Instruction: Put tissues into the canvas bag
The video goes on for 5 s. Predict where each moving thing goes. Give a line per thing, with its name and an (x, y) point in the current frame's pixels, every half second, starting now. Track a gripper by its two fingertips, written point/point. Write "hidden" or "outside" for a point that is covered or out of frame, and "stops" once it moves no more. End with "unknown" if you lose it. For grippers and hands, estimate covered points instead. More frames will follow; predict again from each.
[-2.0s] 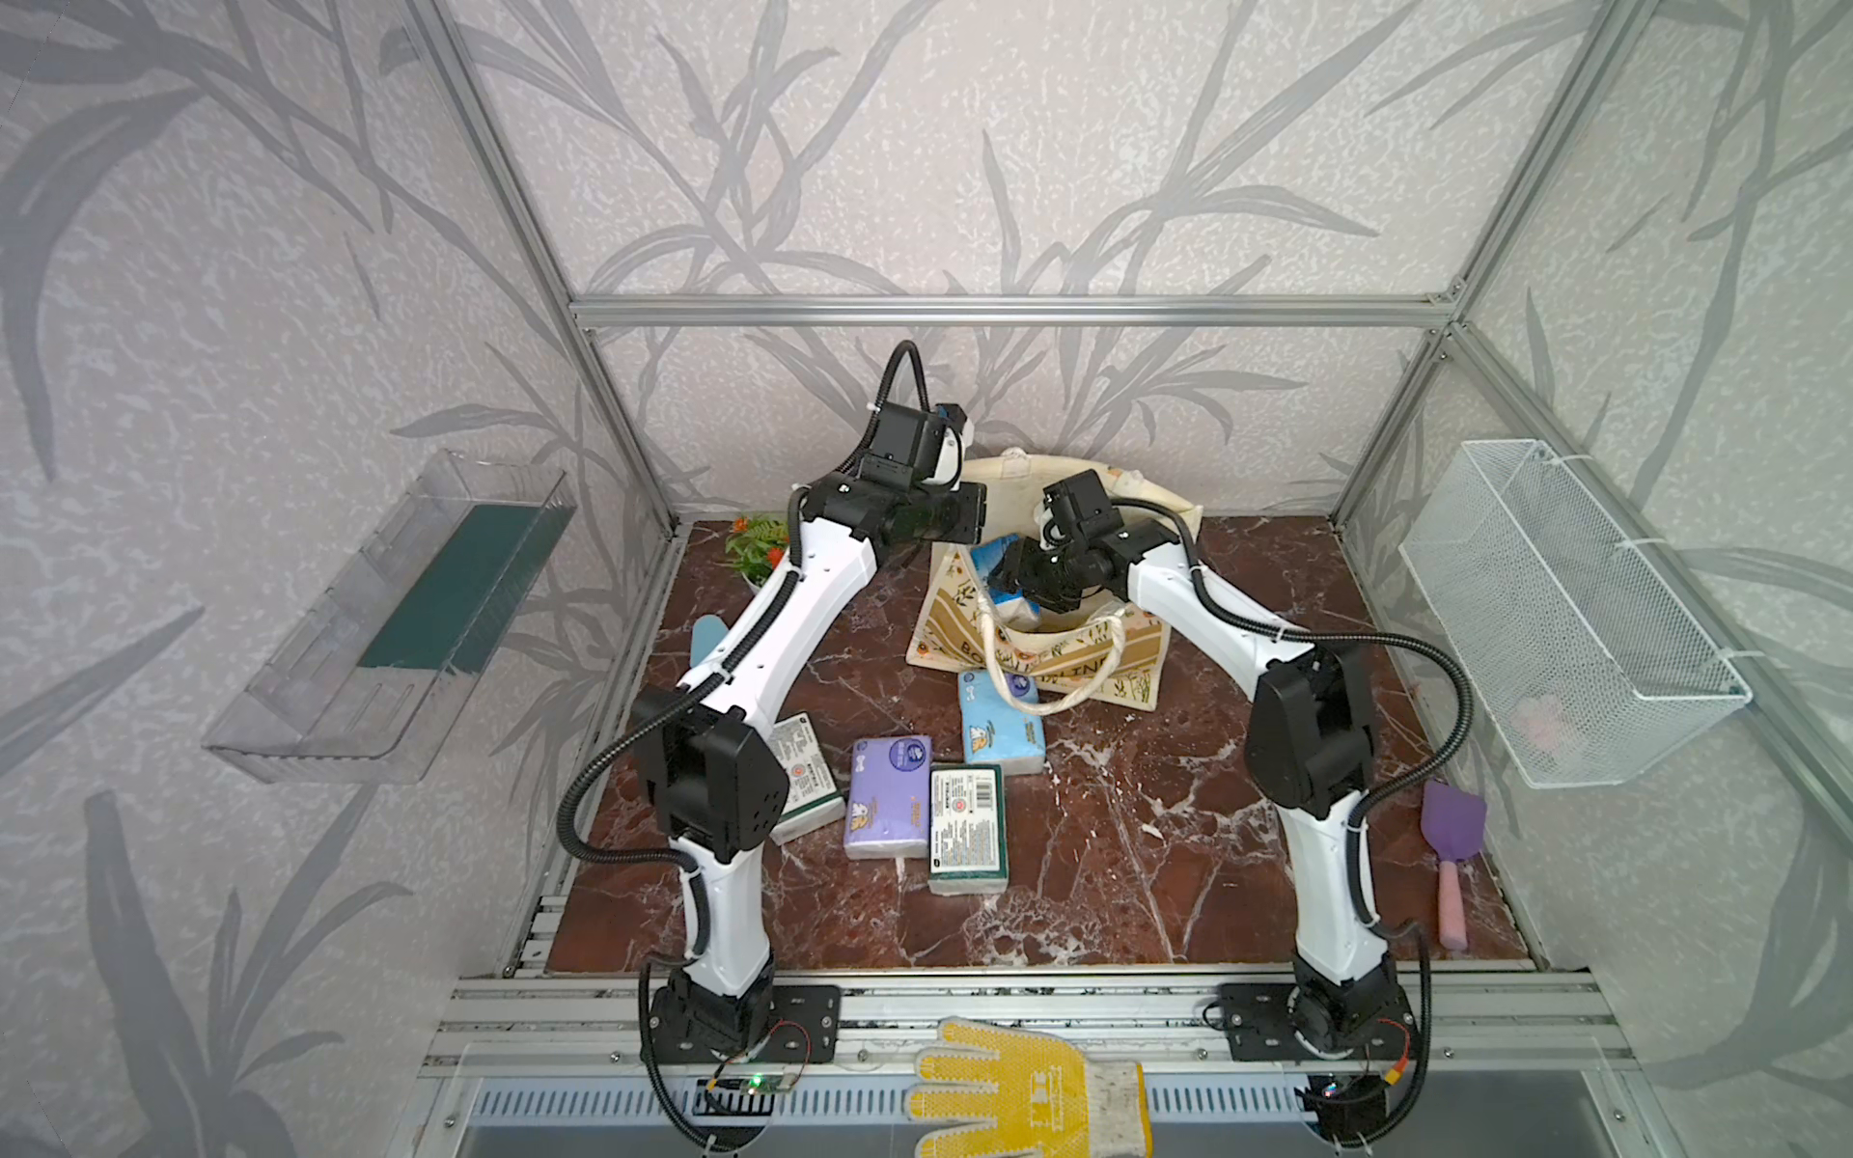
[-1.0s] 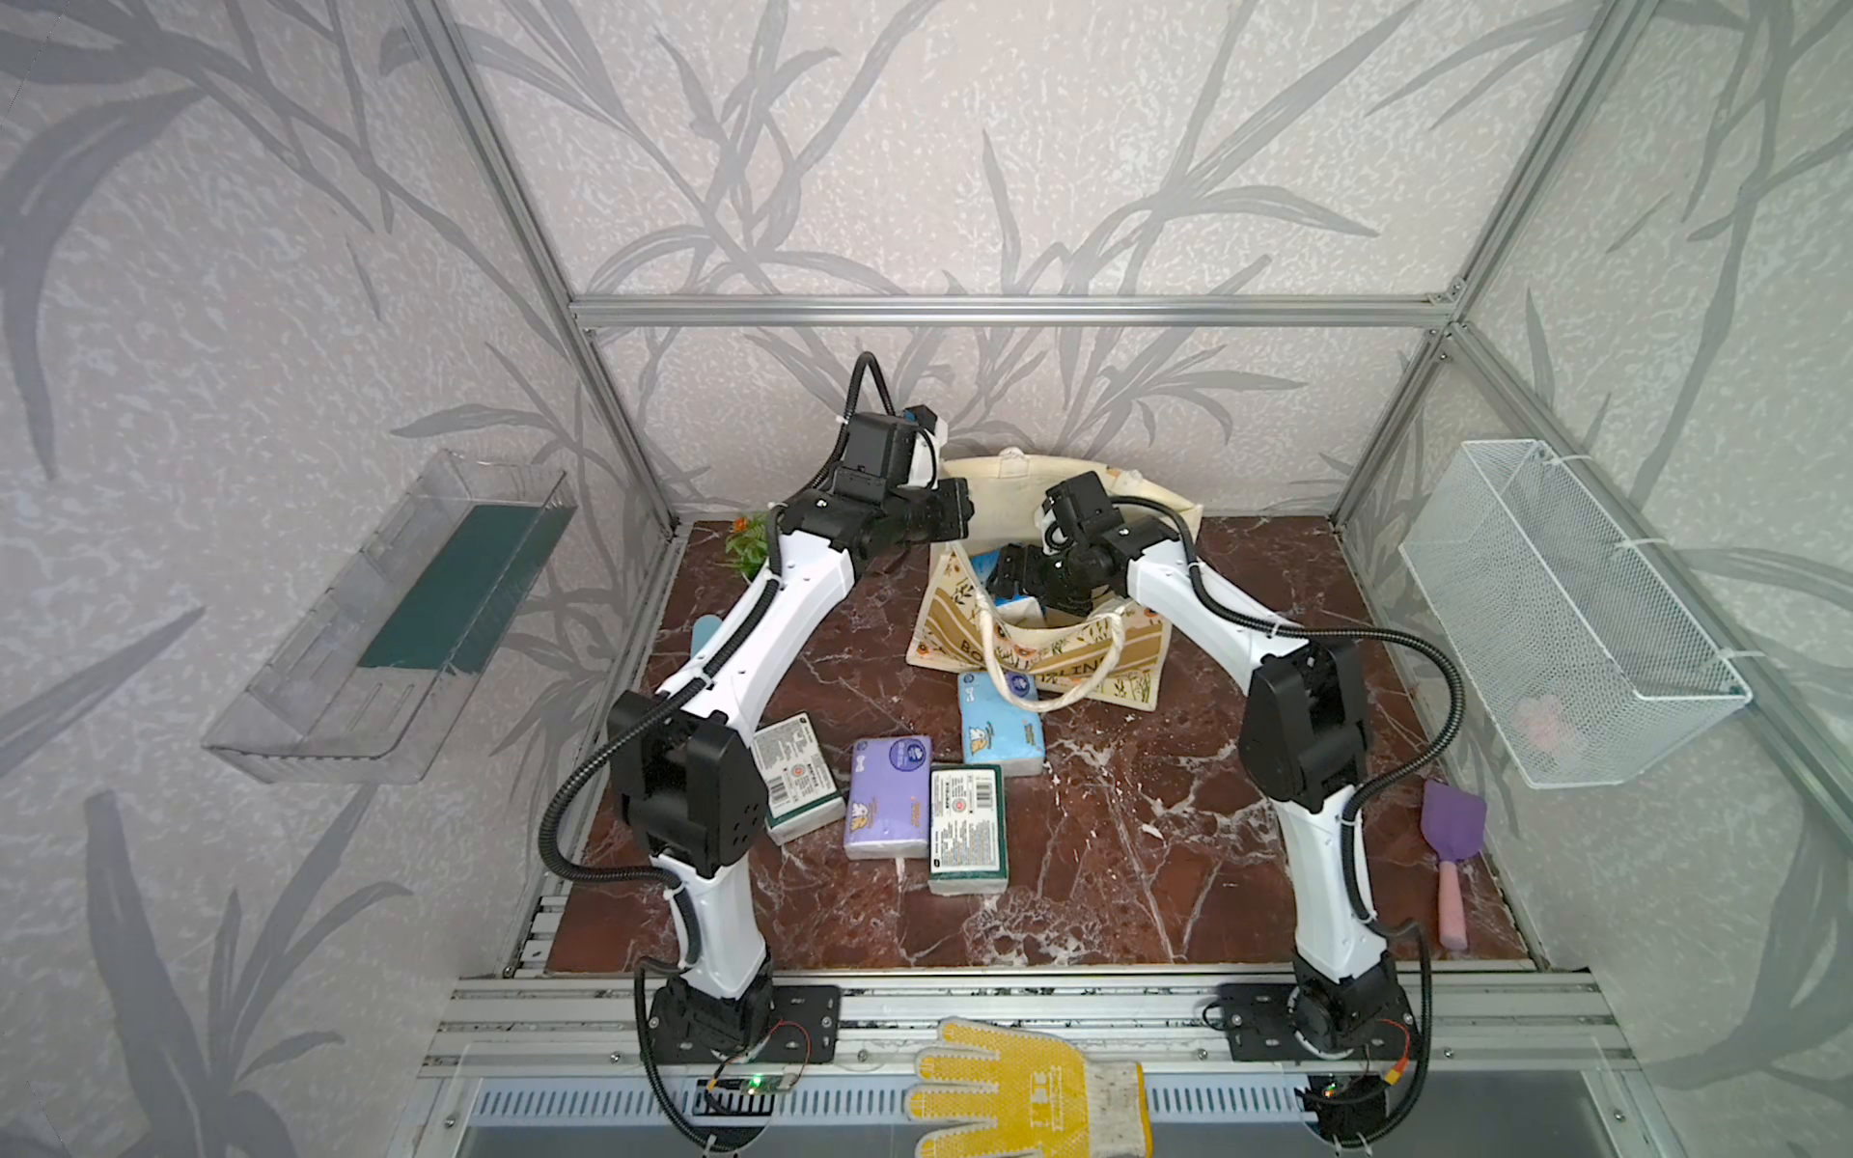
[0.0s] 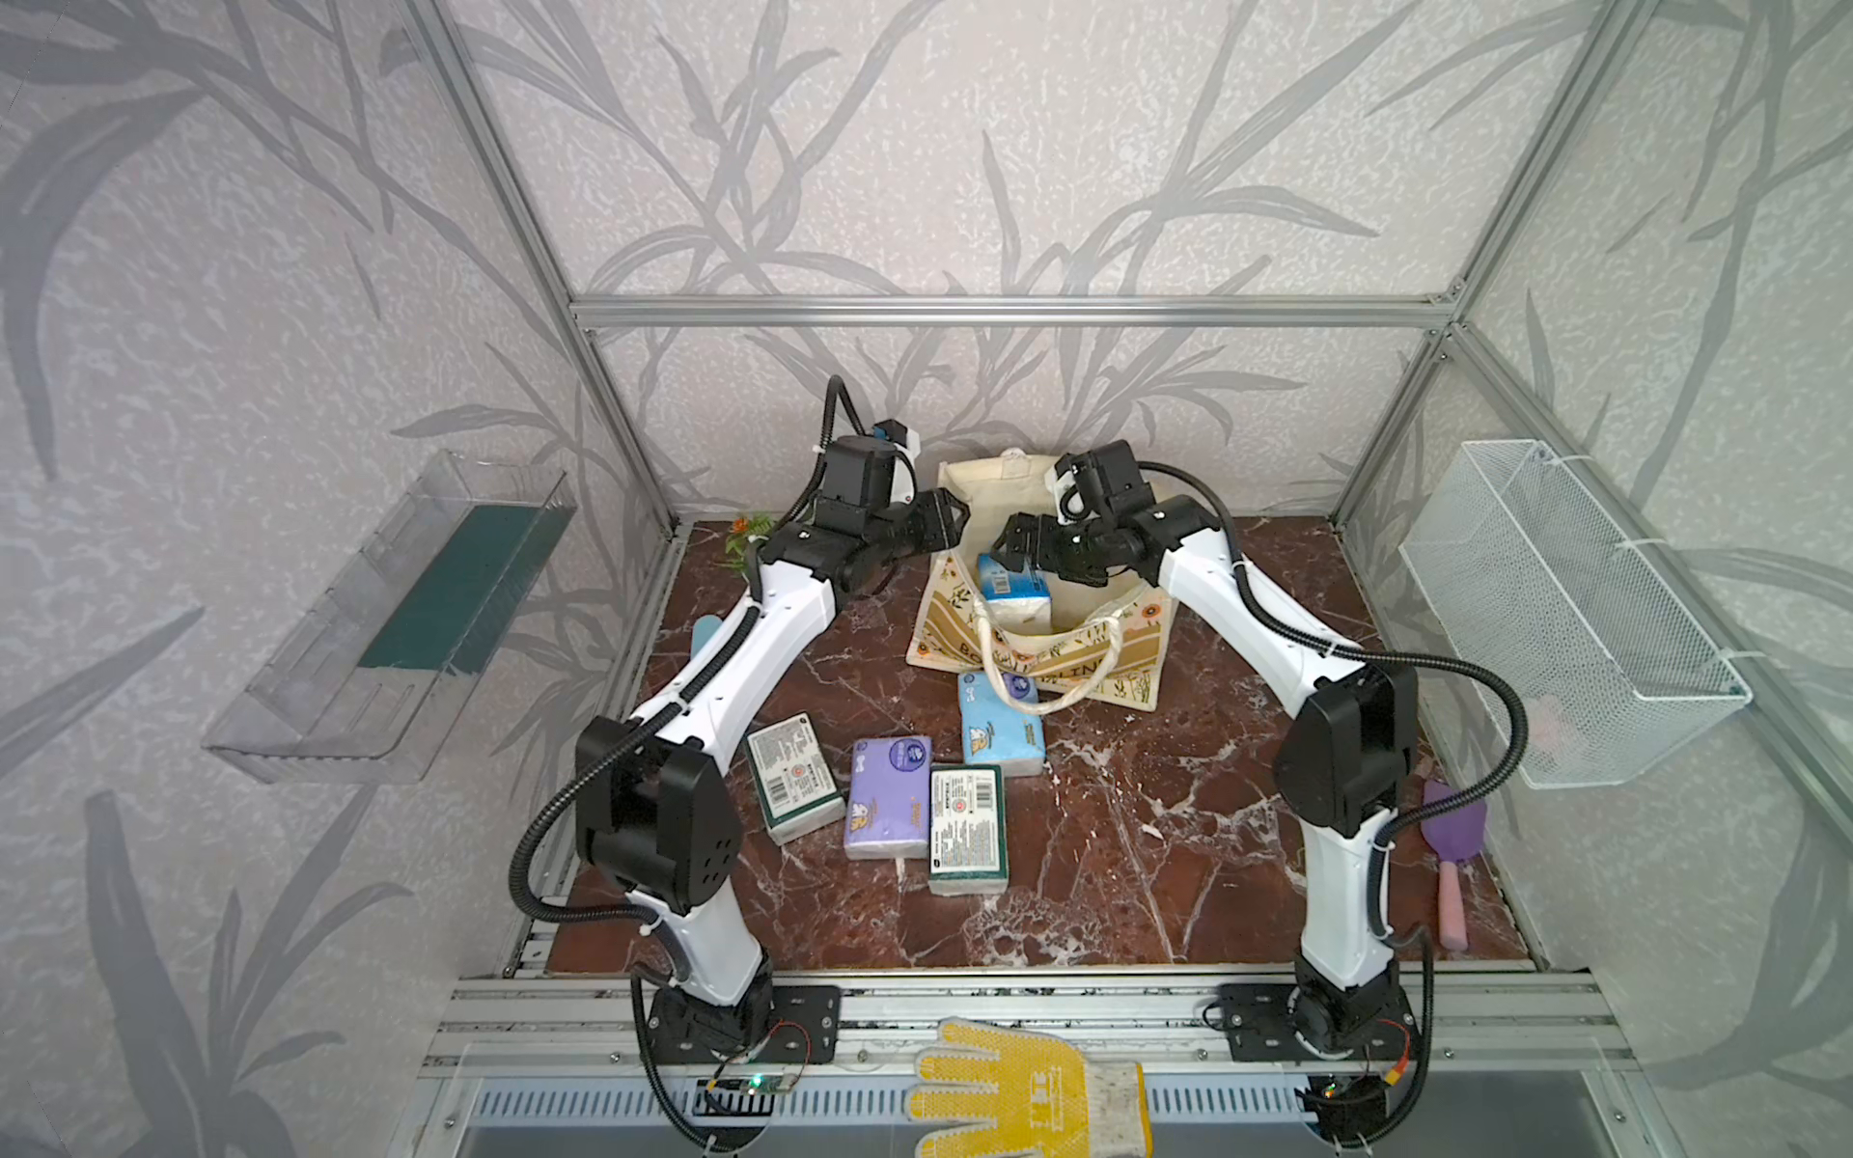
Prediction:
left gripper: (961, 498)/(958, 541) (947, 504)/(945, 551) (914, 531)/(915, 581) (889, 591)/(898, 646) (909, 675)/(915, 730) (932, 756)/(938, 813) (976, 813)/(979, 867) (1004, 830)/(1005, 885) (1025, 828)/(1025, 883) stops
right gripper: (1002, 524)/(999, 562) (1013, 509)/(1016, 548) (1028, 516)/(1041, 558) (1054, 544)/(1080, 593) (1092, 646)/(1123, 701) (1123, 735)/(1147, 790) (1121, 772)/(1142, 824) (1121, 779)/(1141, 831) (1118, 786)/(1136, 838) (1108, 789)/(1123, 840) (1091, 793)/(1106, 842)

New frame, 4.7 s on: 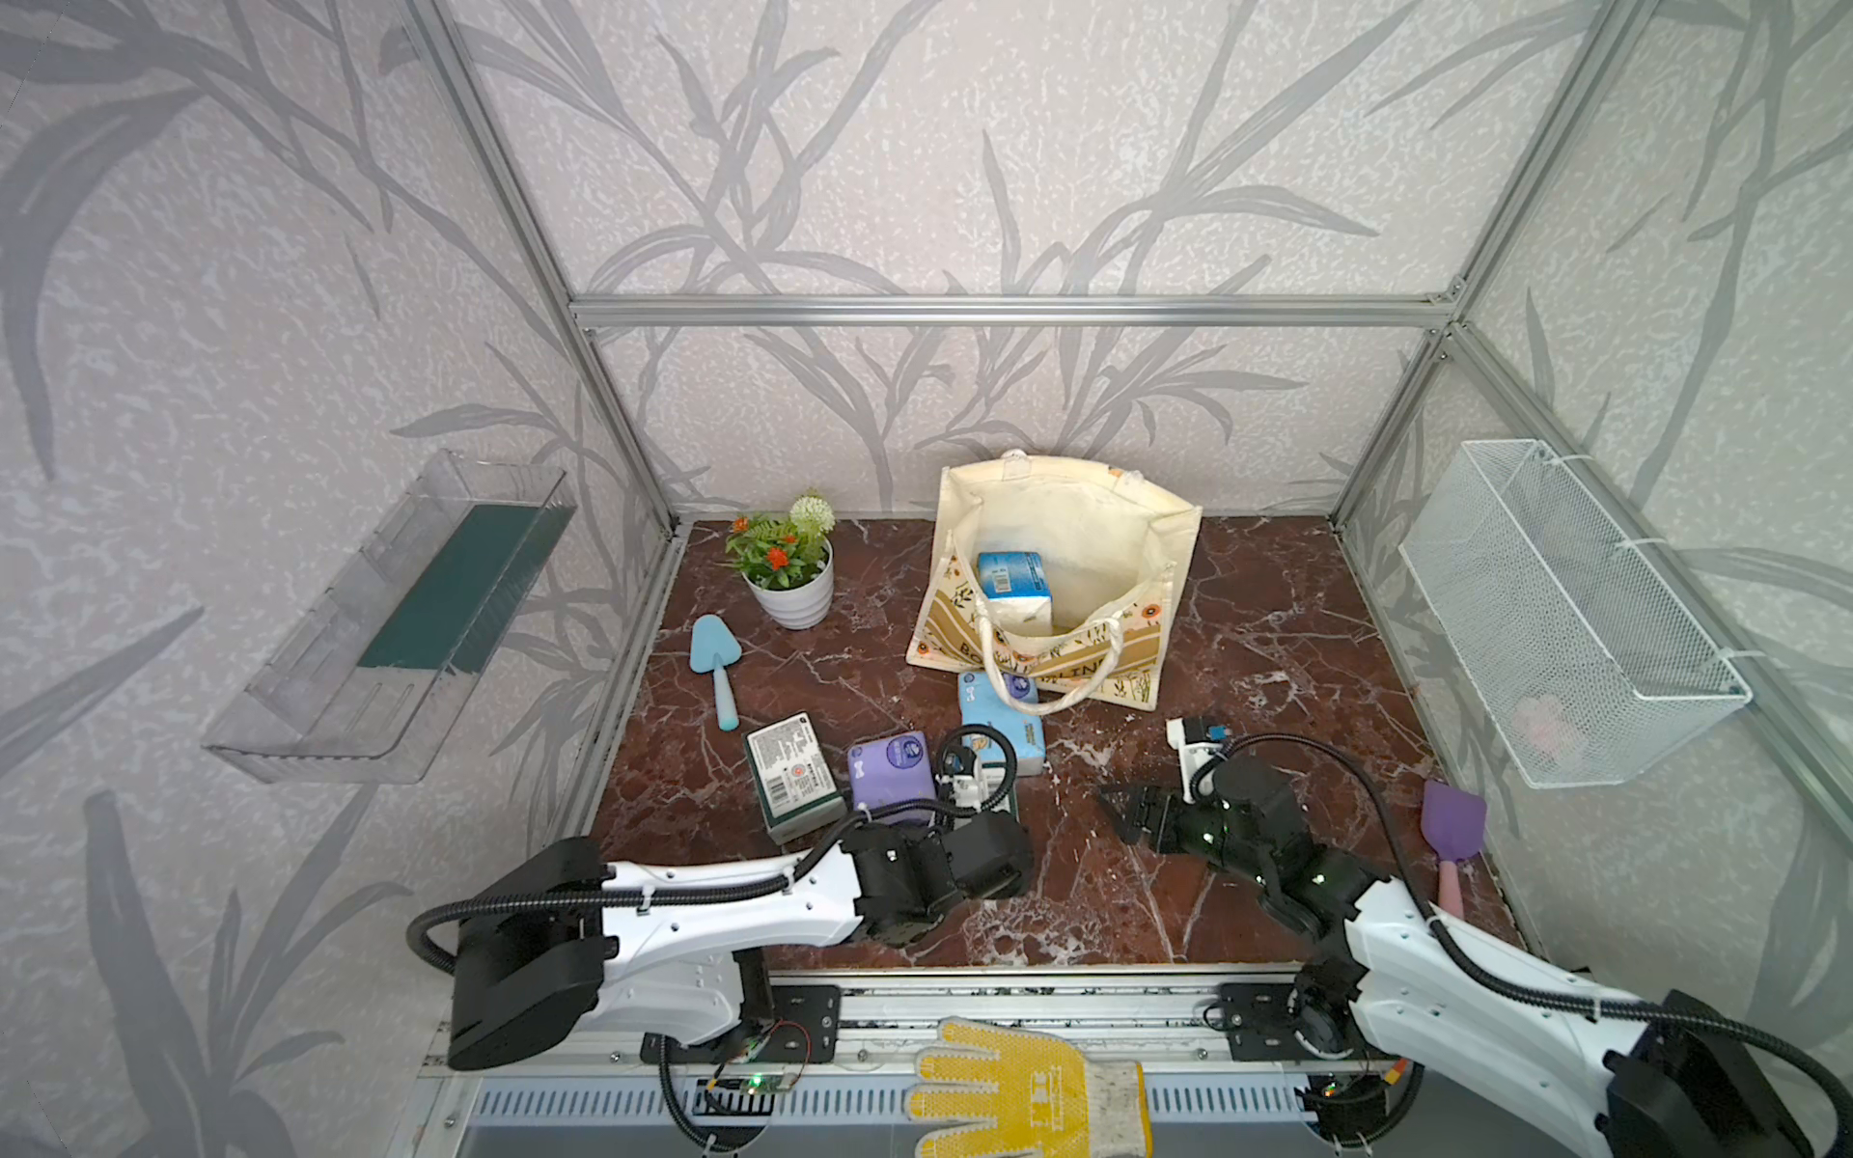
green and white tissue pack: (984, 828) (988, 828) (990, 828) (990, 828) (990, 828) (990, 828) (991, 828) (992, 828) (993, 828) (1052, 805) (1112, 782)
left gripper: (1031, 828)/(1028, 883) (1039, 830)/(1033, 885) (1026, 826)/(1022, 880) (995, 818)/(995, 870) (987, 813)/(984, 866) (998, 812)/(995, 864) (996, 809)/(994, 862) (987, 807)/(986, 861) (979, 805)/(979, 860) (971, 786)/(974, 841) (964, 767)/(970, 822)
right gripper: (1103, 790)/(1118, 840) (1083, 792)/(1098, 841) (1060, 793)/(1073, 838) (1029, 801)/(1039, 843) (1004, 808)/(1021, 845) (992, 808)/(1015, 845) (992, 808)/(1015, 844) (996, 809)/(1017, 842) (999, 811)/(1019, 840) (1061, 787)/(1080, 815) (1123, 764)/(1141, 790)

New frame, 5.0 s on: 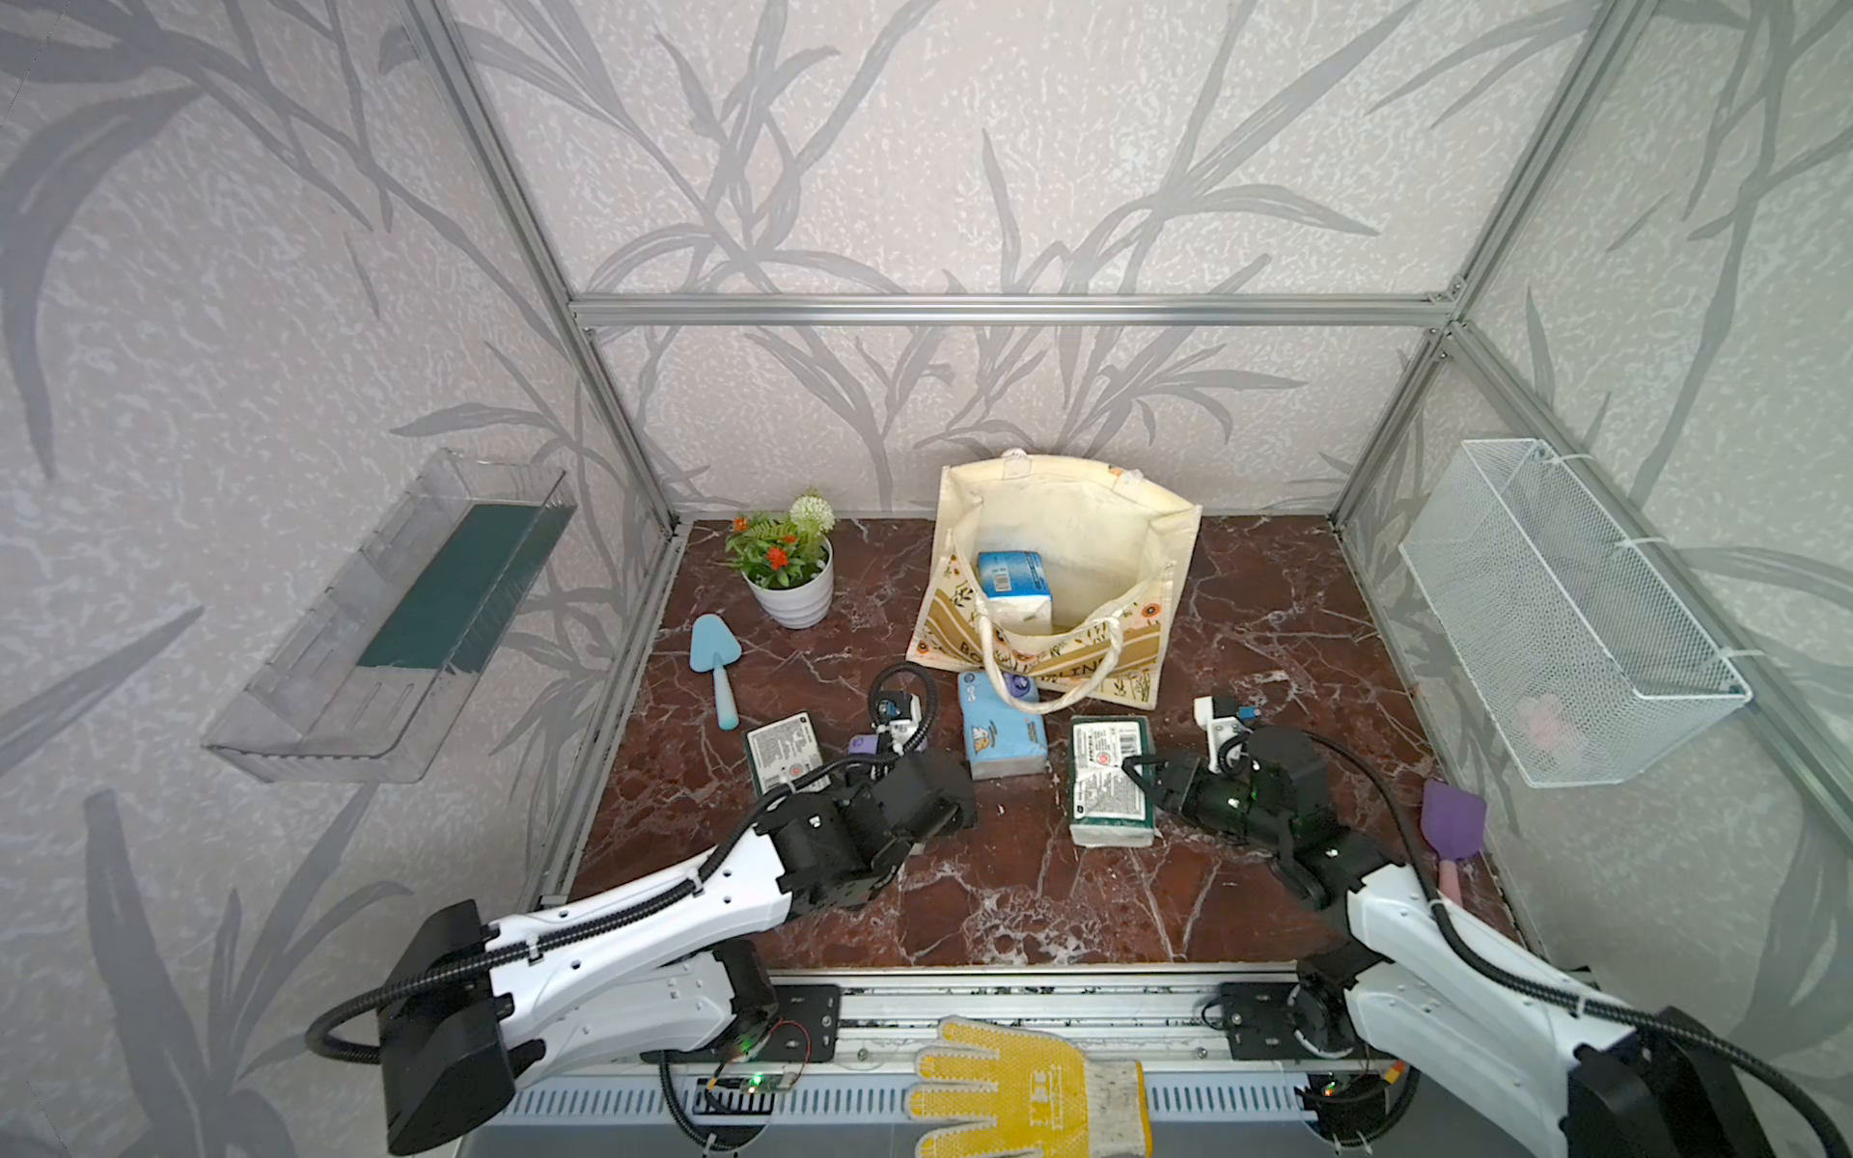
green and white tissue pack: (1112, 782) (1171, 745) (1205, 681) (1224, 589) (1126, 503) (1042, 512) (1014, 547) (1000, 572) stops
left gripper: (964, 767)/(970, 822) (966, 721)/(975, 779) (969, 643)/(976, 703) (958, 544)/(964, 605) (965, 499)/(966, 557) (976, 490)/(972, 545) (979, 492)/(971, 546) (975, 490)/(969, 542) (965, 476)/(967, 527) stops
right gripper: (1123, 764)/(1141, 790) (1187, 730)/(1202, 754) (1225, 669)/(1237, 692) (1244, 576)/(1258, 599) (1144, 484)/(1158, 507) (1060, 492)/(1074, 512) (1023, 526)/(1036, 547) (1003, 553)/(1014, 573) (998, 558)/(1009, 580) stops

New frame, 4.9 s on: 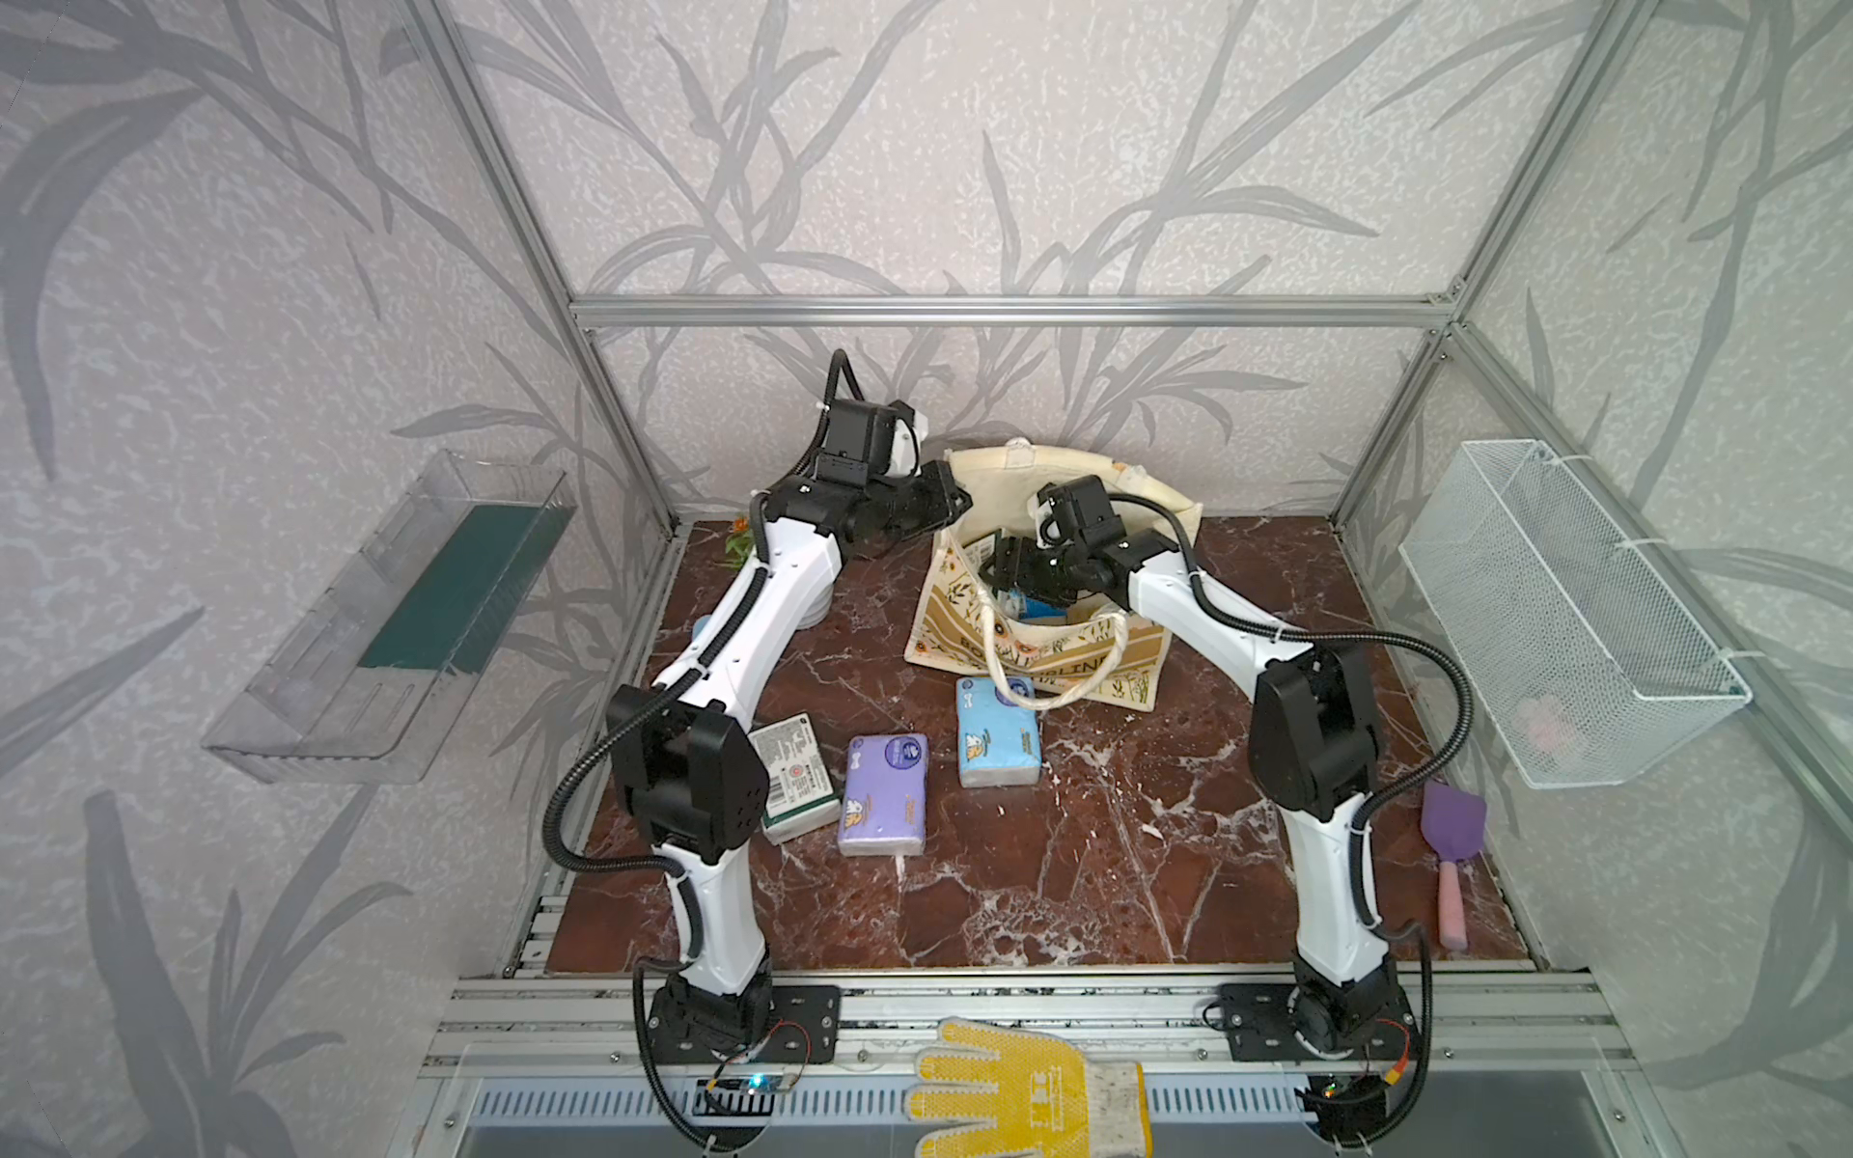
left gripper: (955, 472)/(967, 515) (939, 502)/(949, 546) (922, 532)/(932, 577) (917, 570)/(925, 617) (957, 643)/(961, 689) (978, 677)/(981, 725) (985, 686)/(988, 730) (991, 691)/(992, 734) (1000, 695)/(1000, 737) (1013, 702)/(1011, 740) (1028, 717)/(1023, 750)
right gripper: (987, 550)/(993, 585) (998, 545)/(1005, 583) (1008, 540)/(1018, 581) (1029, 544)/(1042, 589) (1092, 586)/(1110, 638) (1121, 659)/(1141, 711) (1098, 724)/(1116, 768) (1071, 743)/(1087, 782) (1042, 736)/(1057, 772) (1024, 740)/(1039, 772) (1029, 757)/(1044, 791)

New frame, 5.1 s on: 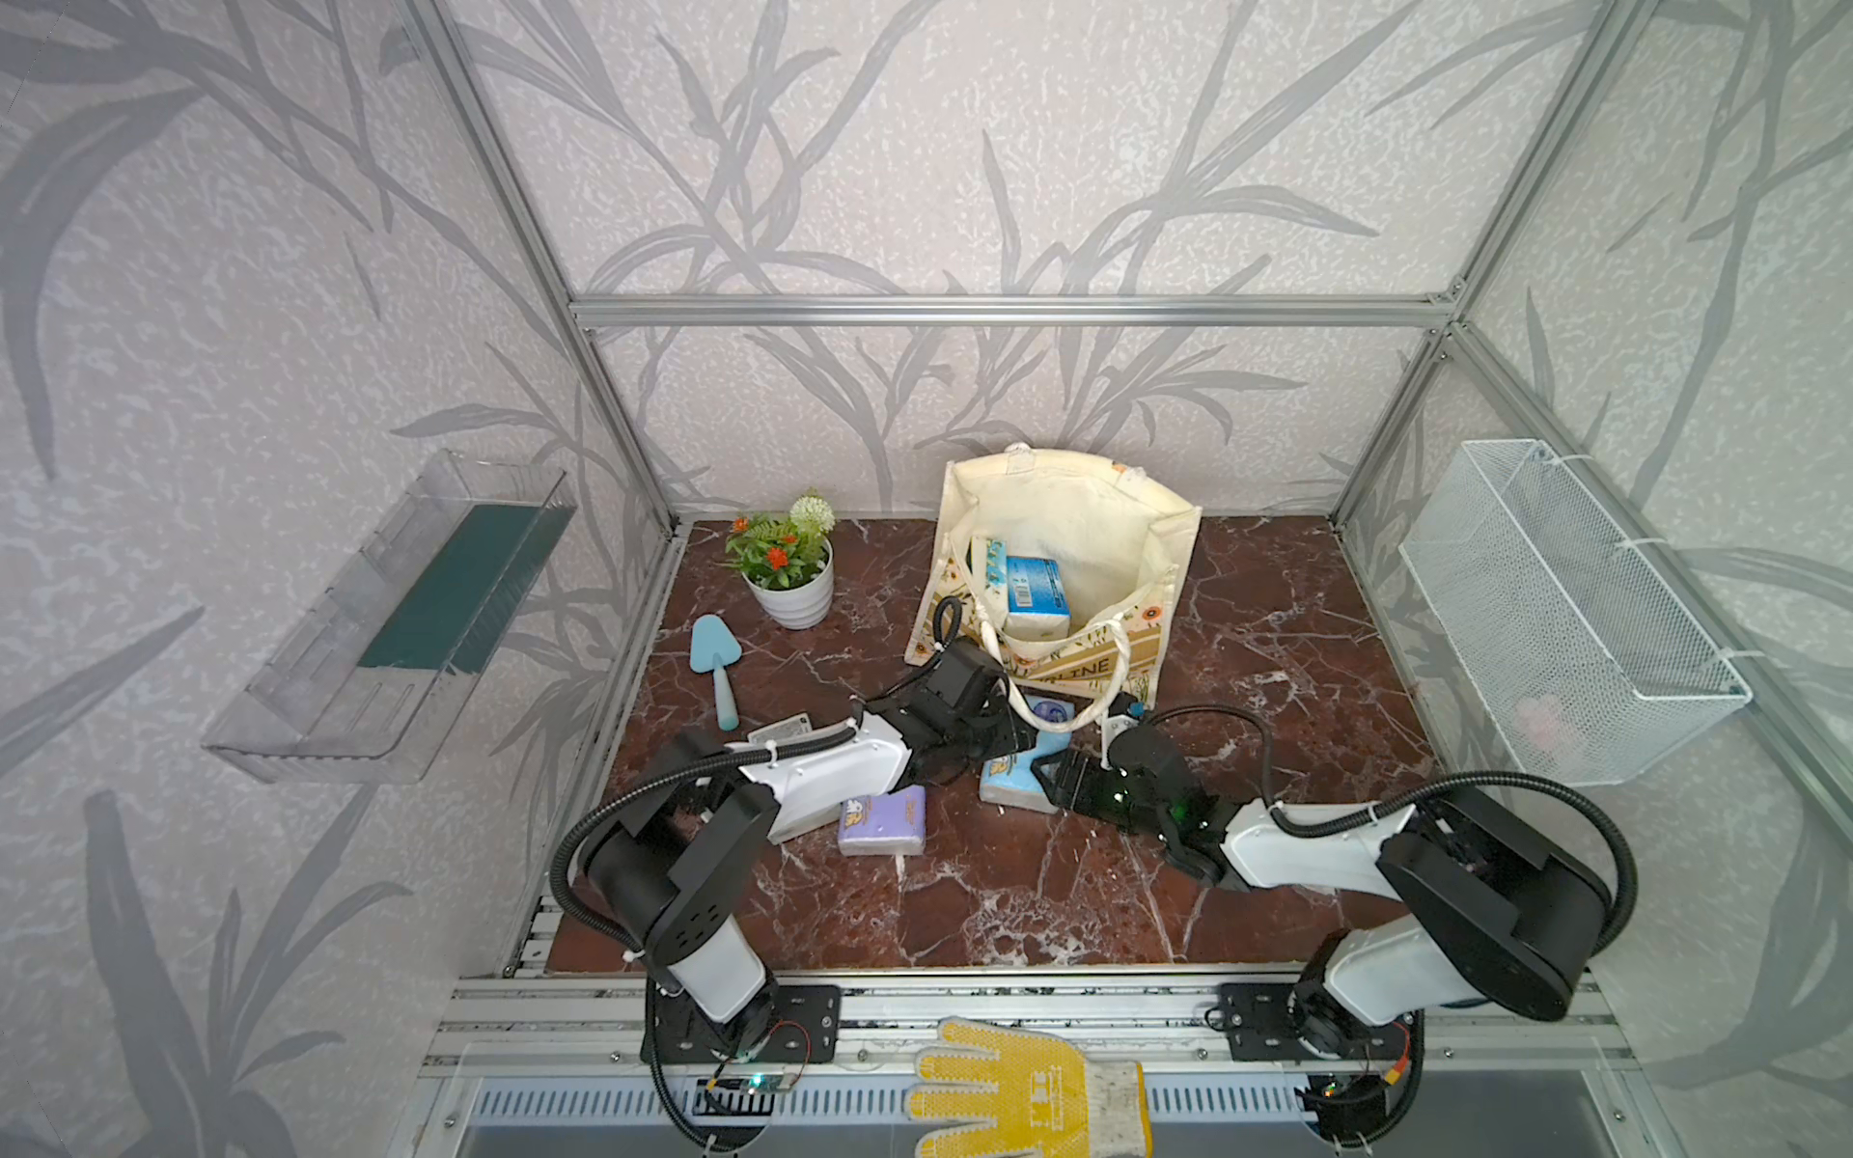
light blue tissue pack: (1028, 753) (1031, 761) (1031, 761) (1031, 761) (1032, 760) (1034, 758) (1038, 758) (1042, 756) (1038, 761) (1016, 761) (976, 755)
left gripper: (1031, 721)/(1025, 753) (1019, 735)/(1019, 773) (1020, 732)/(1018, 770) (1026, 732)/(1021, 768) (1032, 736)/(1026, 768) (1040, 741)/(1031, 770) (1040, 742)/(1029, 769) (1033, 744)/(1025, 767) (1030, 750)/(1024, 767) (1010, 753)/(1005, 770) (972, 749)/(968, 770)
right gripper: (1031, 761)/(1045, 796) (1057, 779)/(1068, 816) (1056, 774)/(1068, 811) (1052, 765)/(1064, 802) (1053, 761)/(1066, 798) (1057, 761)/(1072, 796) (1061, 761)/(1076, 796) (1068, 760)/(1082, 795) (1104, 744)/(1116, 782) (1120, 744)/(1132, 785) (1103, 734)/(1122, 780)

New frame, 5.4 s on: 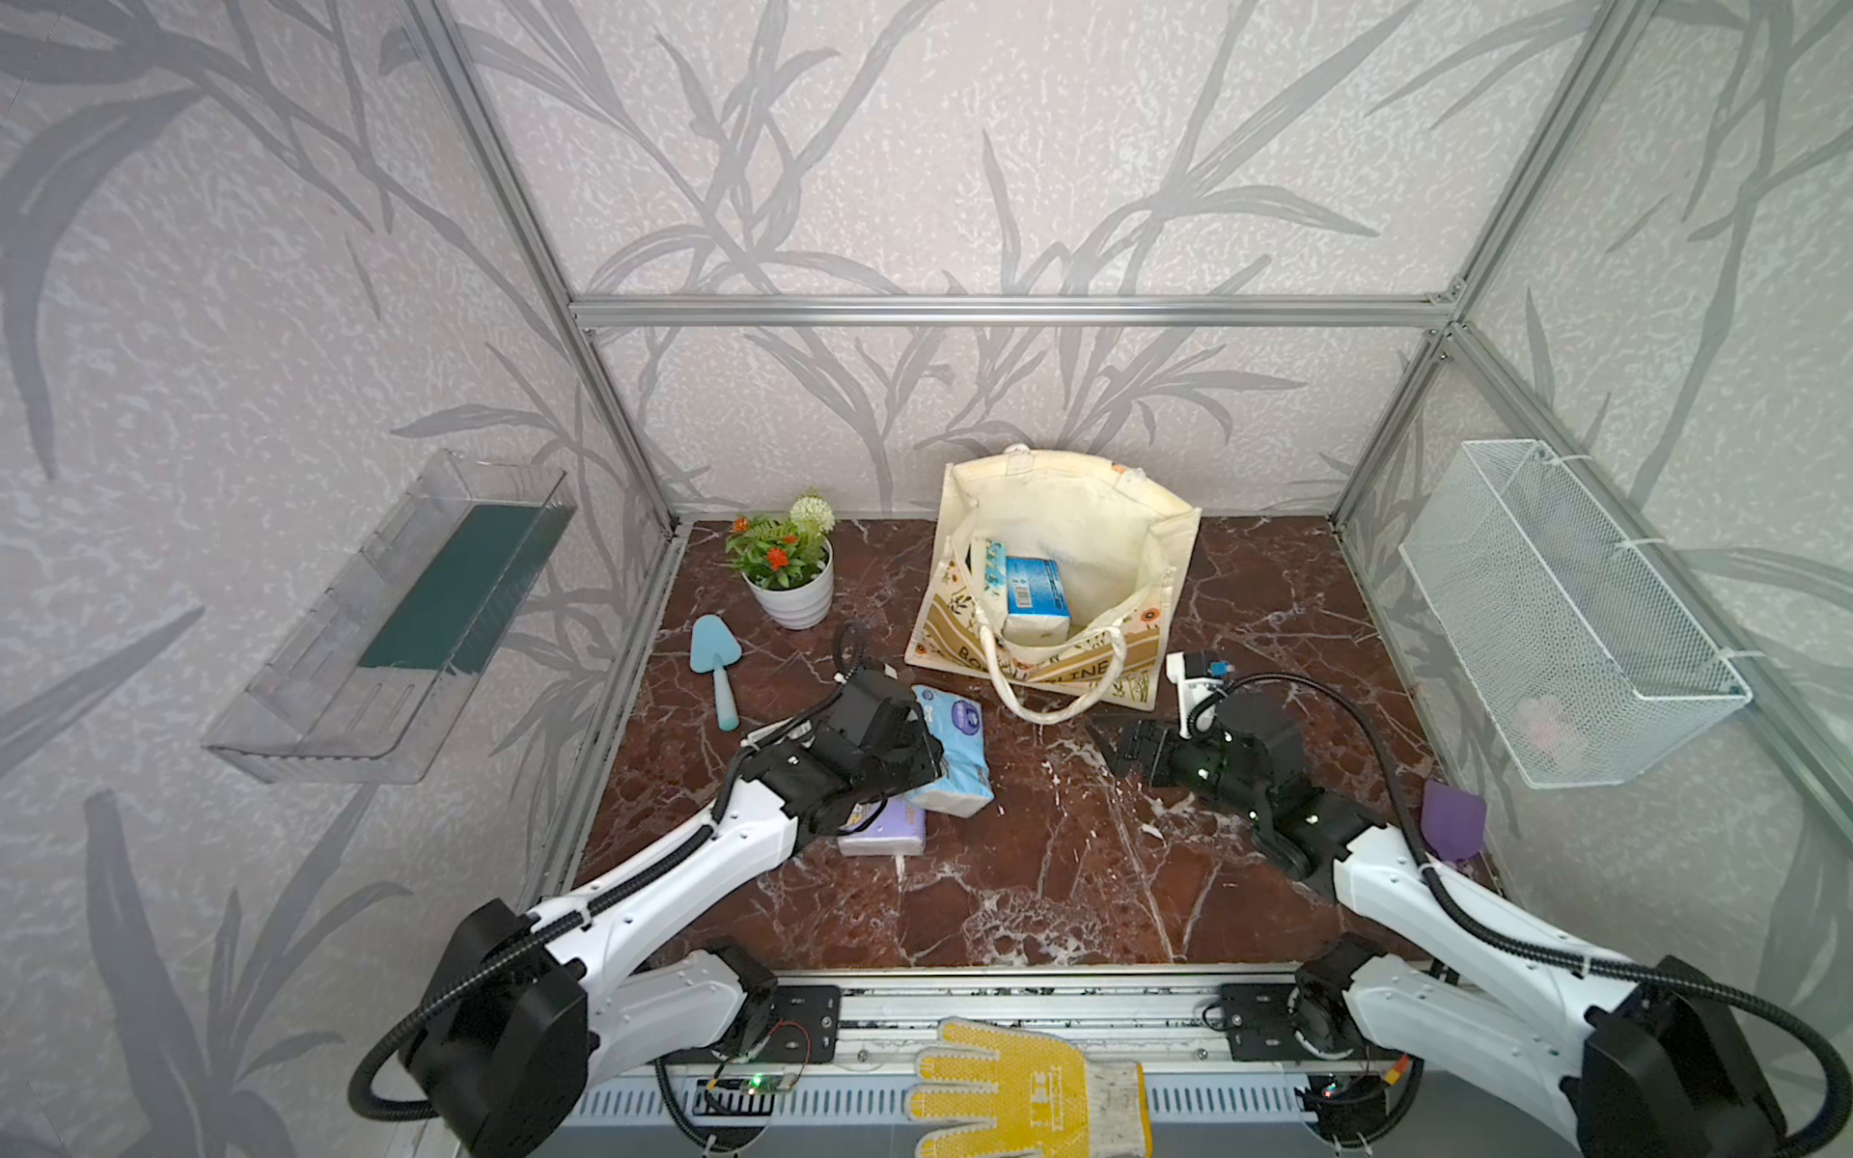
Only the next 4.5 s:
light blue tissue pack: (944, 750) (912, 687) (909, 603) (993, 524) (1069, 490) (1078, 547) (1084, 586) (1086, 608) stops
left gripper: (941, 747)/(938, 770) (908, 692)/(905, 719) (903, 611)/(900, 639) (984, 527)/(978, 550) (1061, 484)/(1055, 507) (1079, 532)/(1073, 557) (1089, 565)/(1081, 591) (1095, 583)/(1086, 611) (1099, 561)/(1092, 596) (1103, 515)/(1097, 562)
right gripper: (1089, 727)/(1115, 776) (1084, 714)/(1111, 769) (1085, 697)/(1115, 758) (1085, 679)/(1119, 742) (1120, 656)/(1148, 720) (1149, 640)/(1171, 701) (1159, 637)/(1177, 698) (1163, 639)/(1180, 699) (1168, 645)/(1183, 704) (1176, 654)/(1187, 709)

